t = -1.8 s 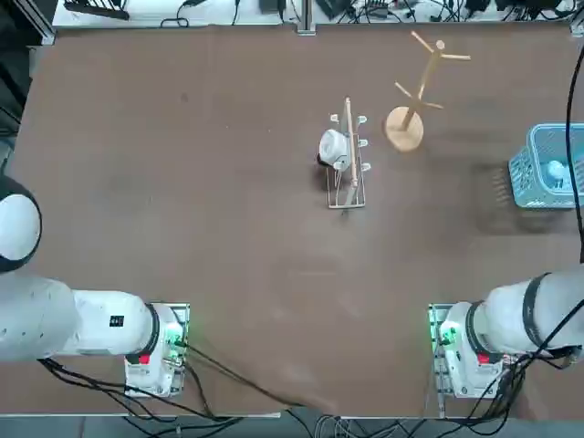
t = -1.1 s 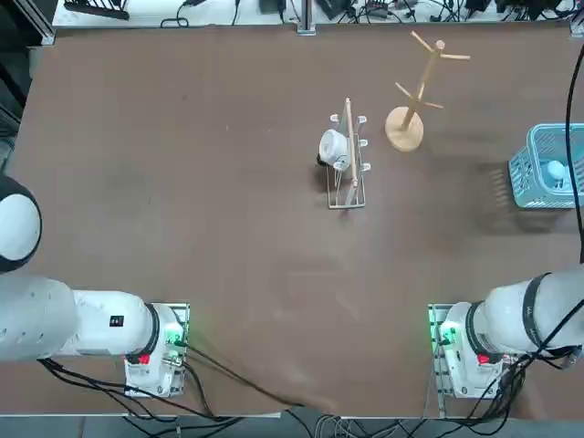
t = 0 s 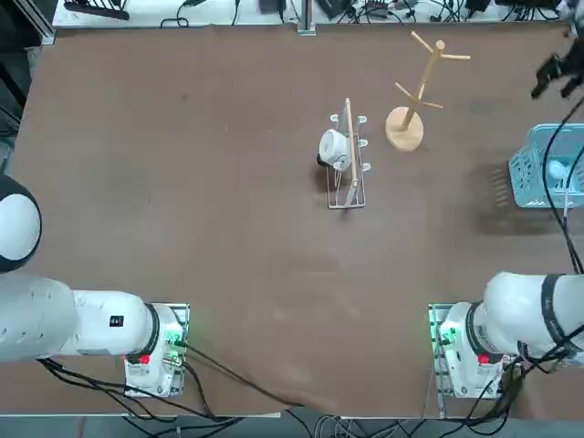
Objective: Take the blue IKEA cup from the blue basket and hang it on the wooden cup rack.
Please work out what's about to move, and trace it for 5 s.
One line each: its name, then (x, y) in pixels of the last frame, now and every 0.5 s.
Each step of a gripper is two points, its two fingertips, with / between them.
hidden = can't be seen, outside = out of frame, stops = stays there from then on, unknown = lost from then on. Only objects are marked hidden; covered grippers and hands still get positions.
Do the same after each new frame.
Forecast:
light blue cup: (555, 174) (555, 174) (555, 174) (555, 174) (555, 174) (555, 174) (555, 174) (555, 174) (554, 172) (557, 159) (567, 135)
right gripper: (534, 97)/(564, 96) (549, 140)/(579, 134) (552, 154)/(579, 148) (549, 166)/(574, 160) (544, 172)/(568, 167) (543, 175)/(564, 169) (543, 175)/(561, 170) (543, 176)/(558, 171) (543, 172)/(558, 167) (552, 156)/(564, 152) (569, 128)/(578, 127)

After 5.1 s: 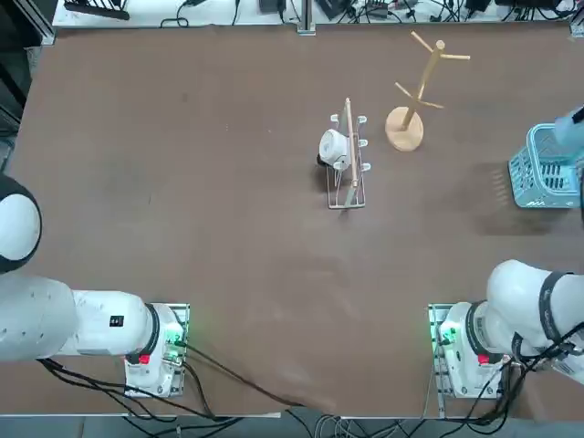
light blue cup: (570, 129) (568, 95) (550, 61) (523, 55) (495, 49) (476, 44) (469, 47) (466, 52) (460, 59) (455, 66) (455, 66)
right gripper: (573, 120)/(582, 120) (573, 84)/(580, 87) (558, 49)/(564, 52) (530, 44)/(536, 47) (502, 38)/(508, 41) (483, 34)/(489, 37) (475, 36)/(482, 38) (474, 36)/(481, 40) (478, 30)/(485, 34) (488, 20)/(497, 25) (505, 22)/(527, 20)

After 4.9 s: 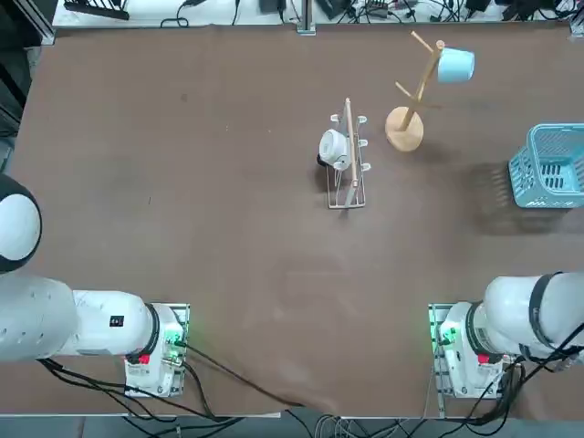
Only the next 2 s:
right gripper: (504, 19)/(524, 19) (507, 29)/(538, 23) (508, 30)/(540, 26) (508, 30)/(541, 28) (508, 30)/(543, 31)

